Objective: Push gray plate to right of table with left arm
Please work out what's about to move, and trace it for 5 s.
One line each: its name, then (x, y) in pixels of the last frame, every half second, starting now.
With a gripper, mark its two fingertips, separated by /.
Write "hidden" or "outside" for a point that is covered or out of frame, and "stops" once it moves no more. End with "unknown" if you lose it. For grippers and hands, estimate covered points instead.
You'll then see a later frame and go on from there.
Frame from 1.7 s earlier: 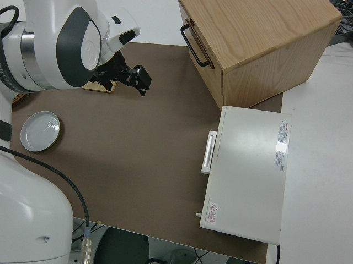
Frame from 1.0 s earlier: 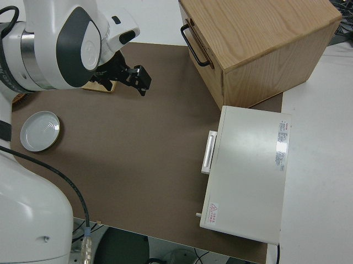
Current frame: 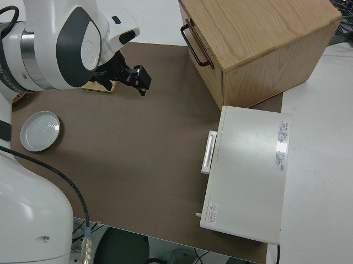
gray plate: (40, 131) (40, 131) (40, 131) (40, 131) (40, 131) (40, 131) (40, 131) (41, 132) (43, 132) (45, 132) (52, 134)
left gripper: outside outside outside outside (18, 124)/(4, 130) (20, 127)/(8, 132) (22, 132)/(13, 136) (25, 136)/(18, 138) (27, 136)/(22, 138) (29, 135)/(27, 137) (36, 137)/(34, 138)

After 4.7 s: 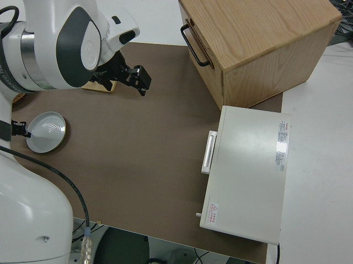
gray plate: (46, 133) (58, 136) (69, 139) (80, 142) (91, 145) (103, 147) (111, 149) (117, 151) stops
left gripper: (30, 135)/(29, 136) (41, 138)/(39, 139) (52, 141)/(50, 143) (63, 144)/(61, 145) (74, 146)/(72, 147) (85, 148)/(83, 149) (93, 150)/(91, 151) (99, 152)/(97, 154) (104, 155)/(98, 156) (98, 148)/(85, 152) (78, 136)/(61, 141)

